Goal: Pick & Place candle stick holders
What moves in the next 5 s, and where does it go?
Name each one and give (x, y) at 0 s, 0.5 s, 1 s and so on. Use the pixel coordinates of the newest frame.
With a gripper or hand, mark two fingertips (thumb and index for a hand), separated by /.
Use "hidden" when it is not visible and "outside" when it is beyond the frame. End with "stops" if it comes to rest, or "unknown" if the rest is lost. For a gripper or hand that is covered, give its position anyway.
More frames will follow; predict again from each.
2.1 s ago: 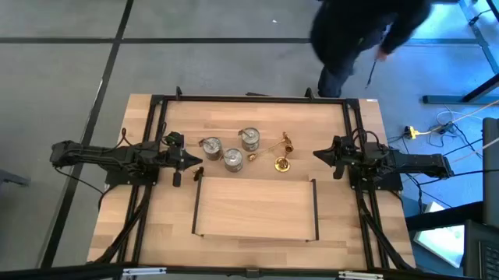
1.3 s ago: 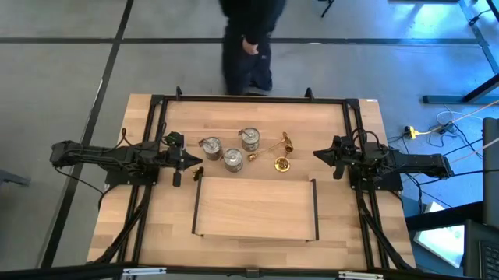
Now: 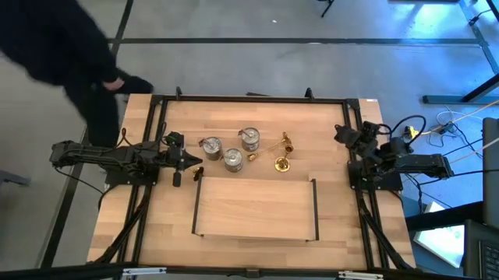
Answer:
human hand: (119, 81)/(111, 89) (49, 180)/(34, 191) (23, 254)/(12, 268) outside outside outside outside outside outside outside outside
robot's left gripper: (203, 162)/(203, 162) (201, 150)/(201, 151) (177, 115)/(177, 115) (185, 120)/(185, 120) (186, 123)/(186, 123) (173, 113)/(172, 113) (204, 127)/(205, 133) (217, 126)/(220, 139) (236, 133)/(237, 146) (216, 125)/(220, 136) (208, 119)/(214, 130)
robot's right gripper: (336, 126)/(336, 126) (352, 119)/(352, 119) (357, 113)/(357, 113) (324, 114)/(324, 110) (310, 123)/(314, 118) (308, 127)/(312, 122) (307, 134)/(313, 127) (308, 135)/(314, 128) (306, 132)/(315, 124) (293, 138)/(304, 130) (289, 144)/(299, 135)

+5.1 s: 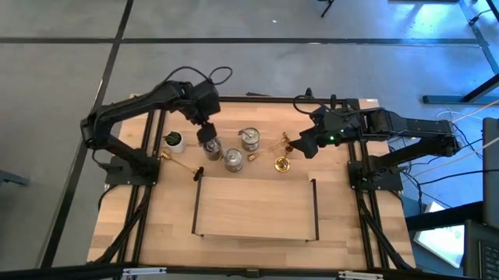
robot's left gripper: (209, 120)/(213, 132) (211, 124)/(216, 135) (210, 122)/(216, 139) (216, 138)/(215, 158) (219, 135)/(218, 155) (215, 133)/(212, 151) (216, 139)/(212, 157) (214, 143)/(212, 161) (212, 147)/(214, 164) stops

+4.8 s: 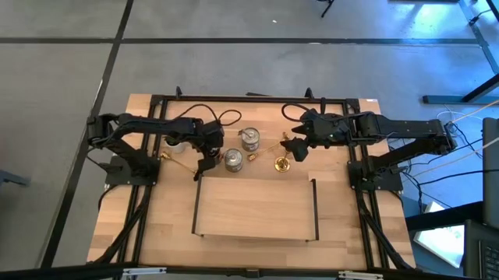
silver metal candle holder: hidden hidden hidden hidden (221, 139) (226, 158) hidden hidden hidden hidden hidden
robot's left gripper: (212, 146)/(214, 163) (211, 150)/(212, 166) (212, 146)/(214, 161) (207, 140)/(209, 155) (217, 134)/(220, 151) (223, 165)/(226, 185) (214, 195)/(215, 217) (216, 204)/(215, 226) (218, 208)/(217, 229) (221, 206)/(220, 229) (222, 205)/(221, 228)
robot's right gripper: (281, 143)/(292, 131) (281, 143)/(292, 131) (281, 143)/(292, 131) (281, 144)/(292, 132) (281, 144)/(291, 132) (281, 153)/(289, 140) (281, 153)/(291, 140) (289, 191)/(293, 169) (292, 196)/(296, 174) stops

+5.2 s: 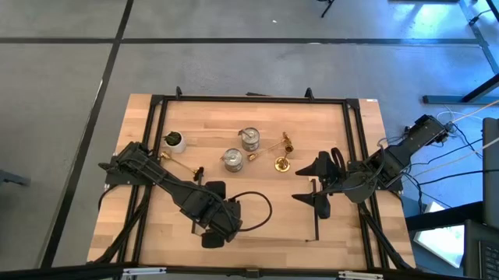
robot's left gripper: (222, 205)/(222, 228) (222, 205)/(222, 229) (228, 206)/(226, 229) (238, 206)/(236, 227) (242, 212)/(239, 230) (245, 211)/(243, 226) (234, 206)/(232, 221) (220, 178)/(223, 195) (228, 143)/(238, 155) (237, 127)/(248, 137) (243, 119)/(254, 128)
robot's right gripper: (292, 196)/(296, 174) (293, 197)/(296, 175) (293, 197)/(296, 175) (292, 197)/(296, 175) (292, 197)/(296, 175) (292, 197)/(296, 175) (293, 197)/(296, 175) (290, 202)/(291, 180) (298, 221)/(288, 195) (322, 192)/(310, 167) (335, 101)/(352, 81)

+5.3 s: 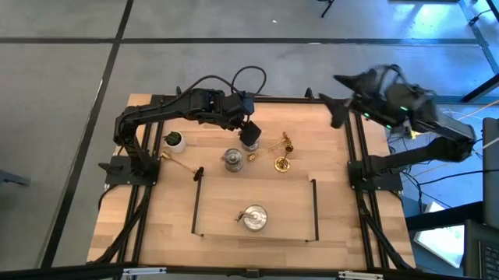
robot's left gripper: (243, 119)/(254, 129) (240, 123)/(248, 135) (239, 125)/(246, 138) (238, 125)/(245, 138) (238, 126)/(245, 139) (237, 126)/(244, 139) (237, 126)/(244, 139) (238, 126)/(245, 139) (238, 128)/(246, 141) (238, 130)/(247, 141) (243, 127)/(250, 141)
robot's right gripper: (317, 94)/(332, 77) (277, 117)/(281, 101) (271, 131)/(274, 117) (271, 143)/(271, 131) (270, 144)/(269, 135) (269, 142)/(270, 133) (269, 133)/(275, 130) (280, 114)/(286, 112) (308, 125)/(315, 122) (311, 138)/(315, 133) (302, 160)/(304, 153)

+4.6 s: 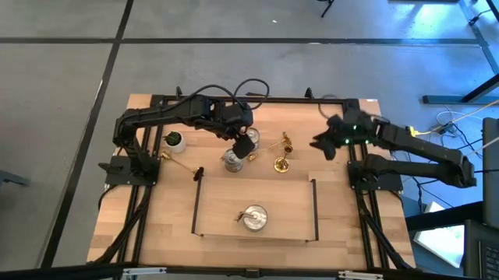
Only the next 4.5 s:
silver metal candle holder: (254, 218) (254, 218) (249, 218) (244, 219) (241, 219) (240, 220) (238, 224) stops
wooden tray with black handles: (256, 208) (256, 208) (251, 209) (246, 209) (243, 209) (243, 210) stops
robot's left gripper: (238, 130)/(247, 142) (248, 128)/(255, 142) (256, 150)/(259, 165) (262, 152)/(266, 166) (256, 149)/(261, 163) stops
robot's right gripper: (309, 145)/(312, 139) (302, 162)/(304, 154) (295, 164)/(298, 154) (287, 165)/(290, 154) (288, 169)/(291, 159) (293, 181)/(294, 170) (292, 169)/(296, 159) (291, 157)/(297, 150) (286, 161)/(291, 152) (281, 159)/(287, 151)

